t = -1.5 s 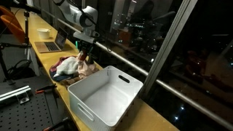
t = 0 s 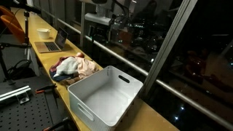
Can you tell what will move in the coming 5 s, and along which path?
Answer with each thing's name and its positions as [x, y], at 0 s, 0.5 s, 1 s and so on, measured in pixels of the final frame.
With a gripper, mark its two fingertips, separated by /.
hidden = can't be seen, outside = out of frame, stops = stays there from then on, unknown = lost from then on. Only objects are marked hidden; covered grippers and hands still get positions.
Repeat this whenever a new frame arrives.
red plush radish with green leaves: [82, 56] [84, 57] [86, 58] [87, 58] [87, 58] [87, 58] [87, 58] [87, 58] [87, 58] [88, 59] hidden
gripper: [105, 46]/[93, 43] [113, 56]/[99, 52] [113, 69]/[97, 64] [112, 69]/[97, 64] [112, 69]/[97, 64] [112, 69]/[97, 64] [109, 69]/[94, 65] [91, 66]/[79, 63] [83, 60]/[73, 58] [82, 72]/[73, 70] [80, 70]/[76, 69]

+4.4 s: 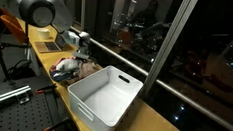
peach cloth: [88, 70] [88, 68] [88, 66] [90, 63] [94, 56] [100, 47] [105, 49] [113, 47] [119, 60] [123, 79] [122, 89]
light grey knitted cloth: [68, 65] [69, 63] [70, 61] [73, 57] [79, 48] [83, 30] [82, 18] [88, 22] [99, 34] [107, 62] [105, 78]
lavender patterned cloth: hidden hidden hidden [79, 65] [82, 60] [86, 46] [87, 34] [94, 39] [104, 51] [109, 79] [110, 88]
pink cloth: [62, 64] [62, 64] [62, 63] [63, 63] [65, 63] stops
gripper: [82, 72]/[73, 69] [81, 71]/[75, 69] [79, 65]/[78, 65] [85, 55]/[85, 55] [93, 46]/[93, 46] [104, 31]/[104, 31] outside [117, 16]/[117, 16] [122, 28]/[122, 28] [126, 56]/[123, 55] [126, 60]/[114, 59]

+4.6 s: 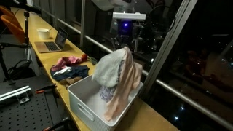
peach cloth: [124, 83] [122, 90] [120, 97] [118, 104] stops
light grey knitted cloth: [108, 68] [104, 80] [100, 91] [97, 102] stops
lavender patterned cloth: [110, 86] [110, 89] [109, 92] [109, 95] stops
pink cloth: [66, 63] [66, 63] [66, 63] [66, 63] [66, 63] [65, 64] [65, 64] [66, 64] [69, 61] [74, 59] [80, 55]
navy blue cloth: [70, 73] [70, 73] [70, 73] [70, 73] [69, 73] [68, 73] [68, 73] [70, 72] [73, 71] [78, 68] [83, 65]
small white cloth: [63, 71] [63, 71] [63, 71] [63, 71] [62, 71] [61, 71] [60, 71] [62, 70] [66, 68] [72, 70] [78, 78]
gripper: [126, 59]/[121, 59] [125, 58]/[112, 57] [103, 52]/[90, 51] [83, 61]/[72, 58] [73, 68]/[62, 64] [69, 69]/[59, 66] [69, 70]/[63, 69] [68, 70]/[66, 69] [72, 65]/[71, 65] [80, 59]/[78, 59] [87, 55]/[85, 55]

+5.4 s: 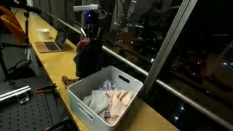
pink cloth: [84, 48] [90, 32] [104, 42] [113, 71] [102, 91] stops
navy blue cloth: [89, 58] [98, 47] [115, 60] [126, 83] [122, 102] stops
gripper: [93, 45]/[91, 45] [102, 23]/[100, 24] [122, 28]/[119, 28] [135, 54]/[128, 53] [135, 54]/[120, 52] [103, 53]/[91, 50] [87, 65]/[76, 62] [80, 73]/[70, 70] [78, 78]/[67, 76] [80, 85]/[70, 83] [83, 87]/[73, 85]

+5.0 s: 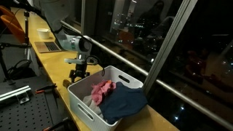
brown plush toy: [73, 84] [75, 83] [76, 83] [77, 83] [77, 81] [78, 78] stops
gripper: [83, 87]/[73, 85] [84, 88]/[75, 86] [84, 91]/[75, 88] [82, 90]/[78, 89] [79, 84]/[79, 84] [80, 69]/[80, 69] [83, 61]/[82, 61] [84, 64]/[78, 64] [81, 71]/[72, 69] [79, 71]/[71, 69] [81, 76]/[73, 75]

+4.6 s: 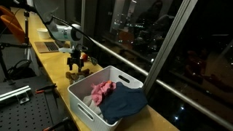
small white cloth: [79, 79] [79, 79] [79, 80] hidden hidden [80, 80] [83, 66] [91, 55] [109, 62] [103, 97] [95, 105]
brown plush toy: [78, 76] [79, 76] [79, 77] [79, 78] [80, 78] [80, 75] [82, 63] [89, 51] [106, 56] [105, 80] [90, 88]
gripper: [79, 72]/[72, 70] [81, 77]/[73, 75] [82, 80]/[74, 78] [84, 85]/[76, 82] [83, 85]/[77, 83] [81, 82]/[80, 82] [82, 69]/[82, 69] [91, 57]/[91, 57] [110, 62]/[108, 62] [118, 67]/[107, 66] [111, 52]/[98, 53]

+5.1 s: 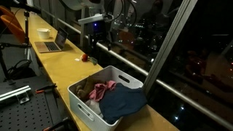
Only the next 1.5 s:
gripper: [109, 50]/[96, 52] [101, 50]/[90, 51] [95, 53]/[85, 52] [88, 50]/[79, 49]

